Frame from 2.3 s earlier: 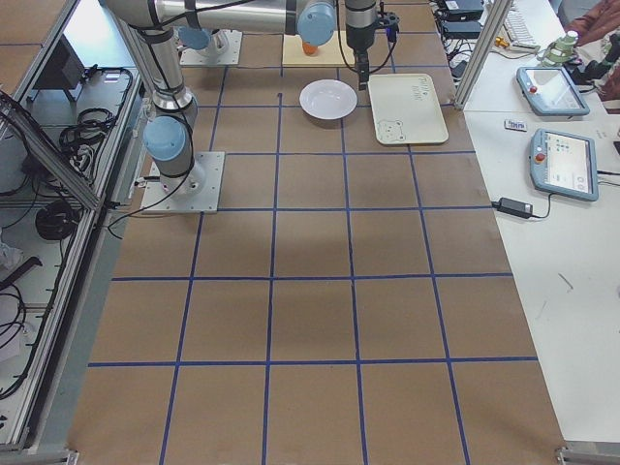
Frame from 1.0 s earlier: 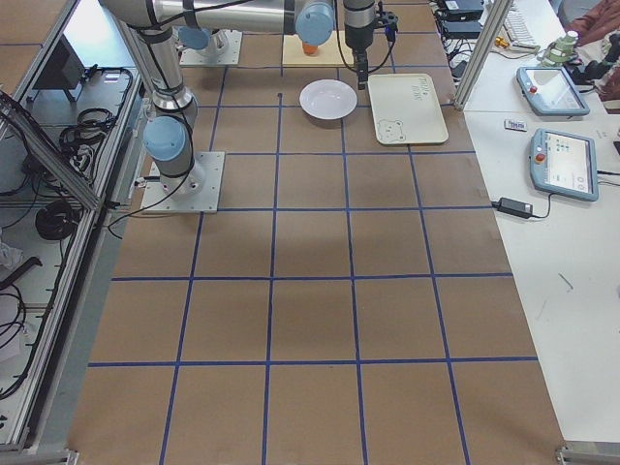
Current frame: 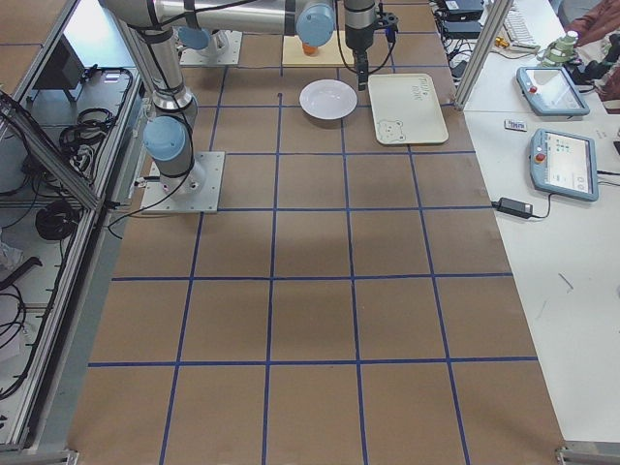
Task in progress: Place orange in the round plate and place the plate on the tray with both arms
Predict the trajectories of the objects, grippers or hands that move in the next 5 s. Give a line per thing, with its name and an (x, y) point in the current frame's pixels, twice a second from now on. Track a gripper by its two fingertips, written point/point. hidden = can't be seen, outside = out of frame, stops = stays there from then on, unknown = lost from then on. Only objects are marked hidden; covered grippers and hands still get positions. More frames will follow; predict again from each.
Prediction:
orange: (310, 46) (310, 46) hidden hidden hidden hidden hidden hidden (339, 76) (337, 82) (335, 93)
robot's left gripper: outside outside outside/(325, 11) (306, 18)/(308, 31) (305, 28)/(306, 41) (309, 33)/(309, 45) (309, 36)/(309, 46) (322, 38)/(325, 48) (332, 61)/(339, 71) (327, 81)/(334, 91) (327, 82)/(334, 93)
robot's right gripper: (359, 71)/(362, 90) (358, 71)/(362, 90) (357, 72)/(360, 92) (354, 77)/(357, 96) (354, 78)/(357, 98) (354, 78)/(357, 97) (355, 78)/(357, 97) (355, 78)/(357, 97) (354, 81)/(357, 100) (349, 88)/(351, 107) (345, 92)/(346, 113)

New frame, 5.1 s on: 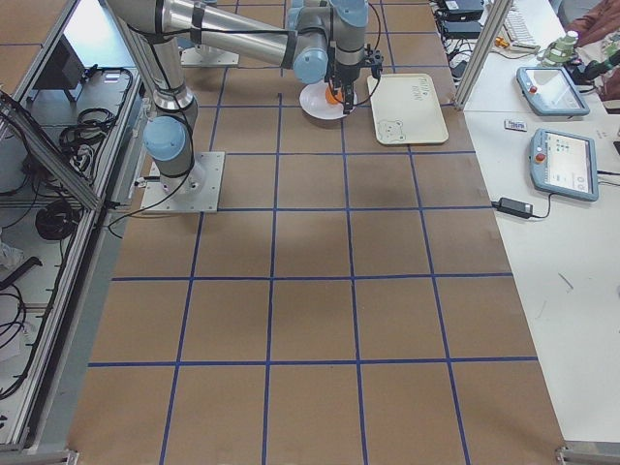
white round plate: (328, 99) (328, 99) (328, 99) (328, 99) (328, 99) (328, 99) (328, 99) (333, 92) (348, 82) (384, 78) (406, 83)
robot's left gripper: (328, 81)/(335, 92) (345, 42)/(351, 54) outside/(353, 8) outside outside outside stops
robot's right gripper: (344, 93)/(346, 113) (340, 96)/(342, 117) (335, 99)/(336, 122) (329, 104)/(328, 126) (325, 99)/(325, 121) (326, 103)/(326, 125) (327, 109)/(327, 120) (332, 107)/(332, 109) (347, 93)/(347, 95) (383, 89)/(382, 91) (411, 96)/(410, 98)

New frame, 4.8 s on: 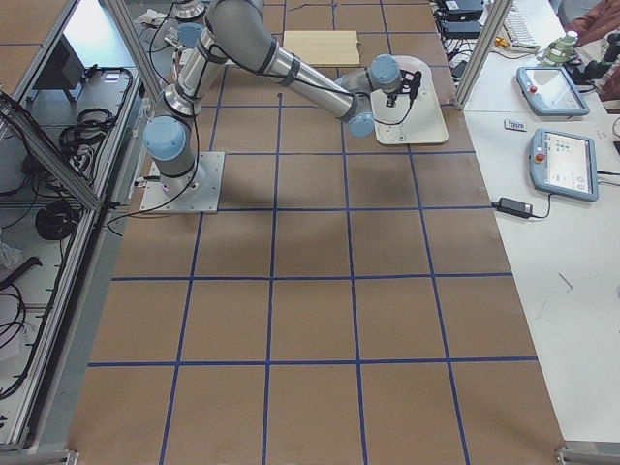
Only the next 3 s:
white round plate: (403, 77) (410, 91) (416, 102) stops
robot's right gripper: (402, 92)/(402, 94) (412, 106)/(411, 108) (416, 110)/(413, 121) (422, 113)/(420, 135) (412, 111)/(416, 131) (391, 78)/(394, 99) (360, 63)/(363, 83)

